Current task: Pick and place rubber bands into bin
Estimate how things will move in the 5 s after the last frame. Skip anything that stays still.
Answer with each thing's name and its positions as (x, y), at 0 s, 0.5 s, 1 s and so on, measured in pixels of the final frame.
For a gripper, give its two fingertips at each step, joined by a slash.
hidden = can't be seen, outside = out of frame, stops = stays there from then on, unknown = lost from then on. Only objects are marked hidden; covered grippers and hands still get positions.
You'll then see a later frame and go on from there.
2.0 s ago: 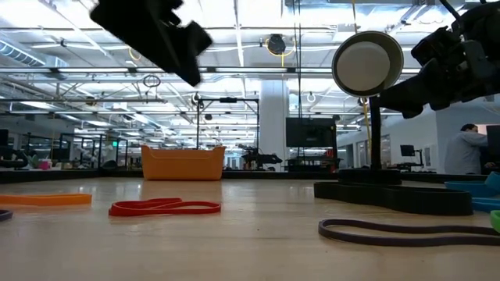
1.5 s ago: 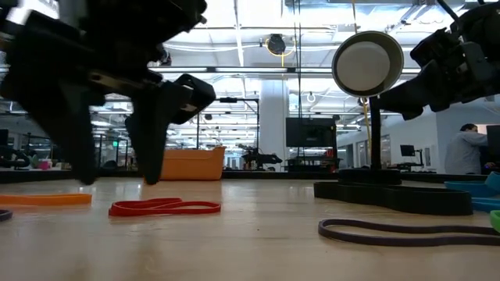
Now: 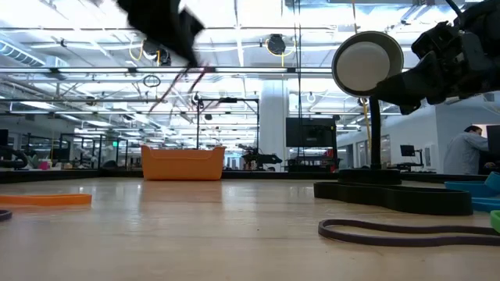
red rubber band: (178, 90) (194, 49) (190, 90) (187, 130) (184, 155) hidden hidden hidden hidden hidden hidden
robot's left gripper: (197, 66)/(197, 66) (199, 39)/(199, 39) (196, 93)/(196, 93) (190, 146)/(190, 146) (190, 153)/(192, 153) (190, 152)/(193, 154) (189, 129)/(197, 134) (191, 40)/(189, 30) (155, 46)/(140, 28) (101, 141)/(82, 131) (95, 145)/(78, 138)
robot's right gripper: (380, 88)/(373, 94) (378, 77)/(371, 83) (378, 77)/(371, 85) (379, 82)/(372, 89) (379, 85)/(372, 92) (379, 85)/(372, 92) (379, 85)/(372, 91) (379, 85)/(372, 91) (380, 88)/(373, 94) (379, 86)/(372, 91) (379, 85)/(372, 89)

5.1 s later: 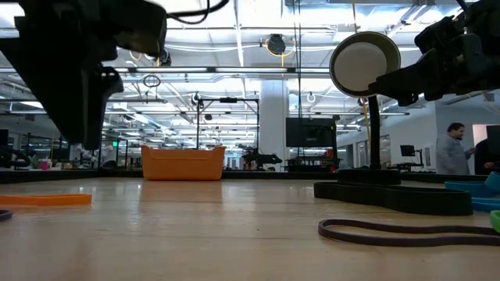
orange rubber band: (45, 200) (45, 200) (45, 200) (47, 183) (50, 141) (191, 47) (188, 91) (184, 129) hidden hidden (184, 129)
robot's left gripper: (93, 149)/(79, 144) (69, 201)/(55, 208) (70, 207)/(55, 214) (55, 212)/(53, 213) (85, 136)/(85, 136) (202, 40)/(202, 40) (196, 85)/(196, 85) (189, 145)/(189, 145) (189, 157)/(192, 158) (187, 156)/(195, 158) (190, 130)/(200, 131)

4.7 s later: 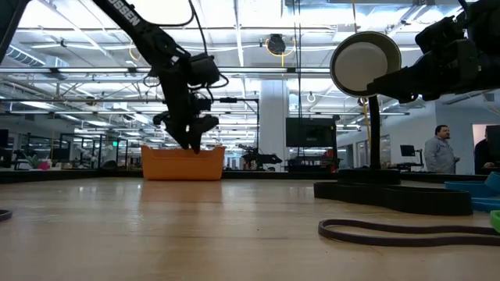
dark purple rubber band: (5, 215) (5, 215) (5, 215) (5, 215) (5, 215) (5, 215) (5, 215) (5, 215) (5, 215) (25, 191) (59, 150)
robot's left gripper: (188, 150)/(198, 153) (190, 124)/(200, 125) (190, 126)/(200, 127) (190, 146)/(200, 148) (190, 137)/(199, 138) (176, 94)/(173, 88) (108, 104)/(72, 96) (34, 201)/outside (17, 214)/outside (5, 219)/outside outside

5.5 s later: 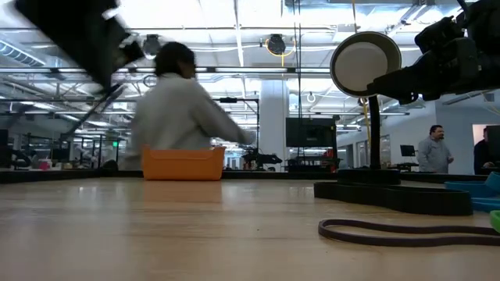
dark purple rubber band: (94, 110) (188, 56) (196, 94) (197, 150) (201, 154) (201, 155) hidden hidden hidden hidden hidden
robot's left gripper: (115, 91)/(115, 91) outside (204, 86)/(204, 86) (196, 145)/(197, 145) (198, 152)/(199, 153) (197, 152)/(202, 153) (200, 134)/(209, 135) (235, 50)/(240, 43) (200, 15)/(198, 0) (180, 30)/(175, 15) (179, 33)/(175, 18)
robot's right gripper: (376, 86)/(370, 89) (376, 86)/(370, 89) (376, 86)/(370, 89) (376, 86)/(370, 89) (376, 86)/(370, 89) (376, 86)/(370, 89) (377, 86)/(370, 89) (383, 55)/(373, 59) (380, 73)/(369, 72) (432, 136)/(416, 134) (451, 172)/(432, 165)

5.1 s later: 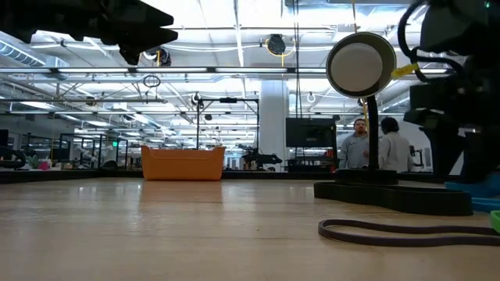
blue rubber band: (477, 187) (423, 139) (369, 91) (335, 61) (332, 57) (328, 52) (318, 51) (307, 49) (300, 49) (312, 50) (314, 50)
robot's left gripper: (179, 34)/(175, 20) (179, 35)/(175, 19) (179, 35)/(175, 18) (212, 40)/(209, 28) (287, 54)/(290, 42) (310, 44)/(311, 26) (313, 23)/outside (312, 36)/(314, 17) (308, 47)/(313, 31) (308, 48)/(312, 32) (311, 34)/(316, 16)
robot's right gripper: (454, 178)/(435, 171) (451, 182)/(449, 181) (385, 124)/(385, 124) (322, 0)/(322, 0) (308, 4)/(308, 4) (308, 5)/(308, 5) (309, 6)/(309, 6) (309, 6)/(309, 6) (309, 6)/(309, 6) (306, 10)/(306, 10) (305, 5)/(305, 5)

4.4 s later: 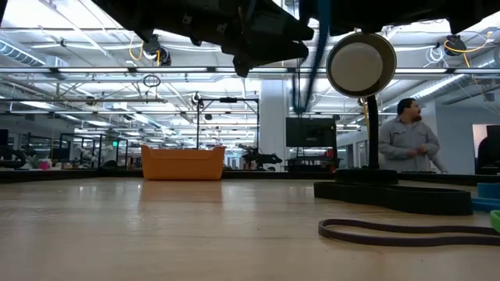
blue rubber band: (311, 50) (314, 48) (314, 55) (314, 63) (313, 74) (313, 76) (310, 64) (308, 55) (310, 57) (301, 60) (258, 67)
robot's left gripper: (307, 49)/(312, 33) (311, 36)/(315, 18) (309, 41)/(314, 24) (302, 60)/(306, 44) (300, 59)/(305, 43) (295, 69)/(301, 56) (299, 60)/(305, 46) (306, 42)/(310, 29) (308, 36)/(308, 36) (306, 42)/(306, 42) (279, 30)/(279, 30)
robot's right gripper: (307, 9)/(307, 9) (305, 5)/(305, 5) (305, 10)/(305, 10) (304, 27)/(304, 27) (305, 30)/(305, 30) (306, 34)/(306, 34) (306, 7)/(306, 7) (305, 4)/(305, 4) (305, 2)/(304, 4) (307, 25)/(303, 31) (352, 88)/(344, 92)

